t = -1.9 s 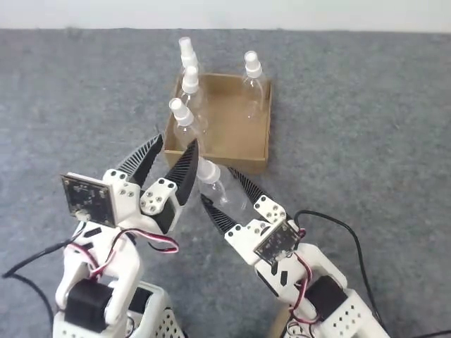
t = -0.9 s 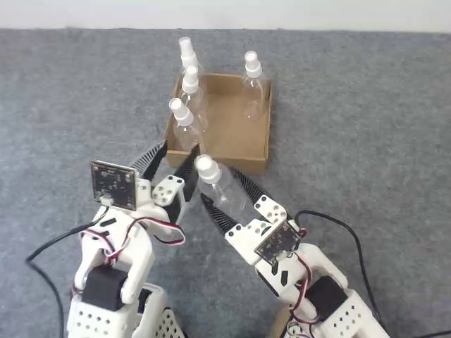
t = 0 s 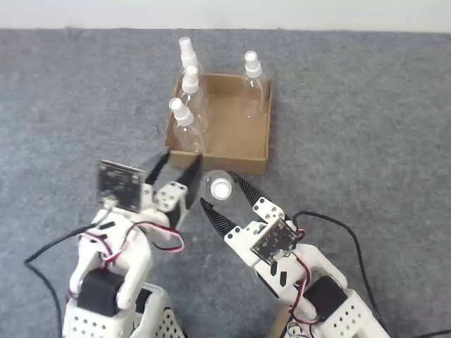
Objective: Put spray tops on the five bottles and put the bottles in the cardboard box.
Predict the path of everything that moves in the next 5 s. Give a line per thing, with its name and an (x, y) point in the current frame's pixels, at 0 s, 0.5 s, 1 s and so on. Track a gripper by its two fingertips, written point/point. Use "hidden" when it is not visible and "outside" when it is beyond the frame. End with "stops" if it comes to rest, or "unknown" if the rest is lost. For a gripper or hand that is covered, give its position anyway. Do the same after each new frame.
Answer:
clear spray bottle with white top: (219, 186) (229, 169) (238, 153) (241, 137) (242, 121) (246, 115) (243, 119) (243, 121) (244, 121) (246, 122) (248, 122)
left gripper: (170, 151)/(202, 154) (145, 148)/(176, 146) (121, 145)/(151, 138) (111, 144)/(141, 135) stops
right gripper: (200, 198)/(228, 170) (208, 179)/(238, 152) (216, 160)/(249, 134) (220, 140)/(254, 117) (225, 122)/(257, 106) (230, 117)/(261, 105) (228, 122)/(259, 110) (227, 124)/(258, 111) (229, 124)/(259, 111) (233, 126)/(263, 113) (237, 128)/(267, 115)

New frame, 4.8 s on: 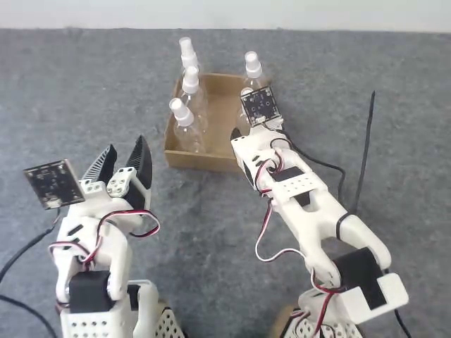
left gripper: (111, 144)/(141, 135) (104, 143)/(133, 133) (96, 142)/(126, 131) (93, 146)/(122, 134) (98, 156)/(121, 148) (102, 161)/(111, 158) (105, 163)/(109, 162) stops
right gripper: (235, 127)/(266, 114) (241, 128)/(269, 117) (246, 129)/(272, 119) (252, 133)/(276, 126) (260, 144)/(274, 141) (270, 159)/(279, 157) (290, 171)/(299, 170) (312, 178)/(321, 177) (314, 180)/(323, 180) (304, 196)/(311, 196) (299, 211)/(307, 211)

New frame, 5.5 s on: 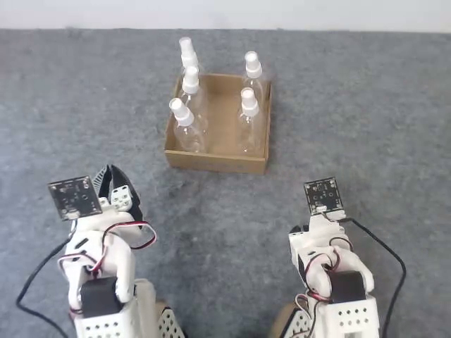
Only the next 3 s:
left gripper: (108, 165)/(112, 165) (108, 165)/(128, 159) (123, 177)/(141, 172) (128, 189)/(145, 184) (141, 213)/(149, 212) (137, 214)/(147, 216) (137, 215)/(147, 216)

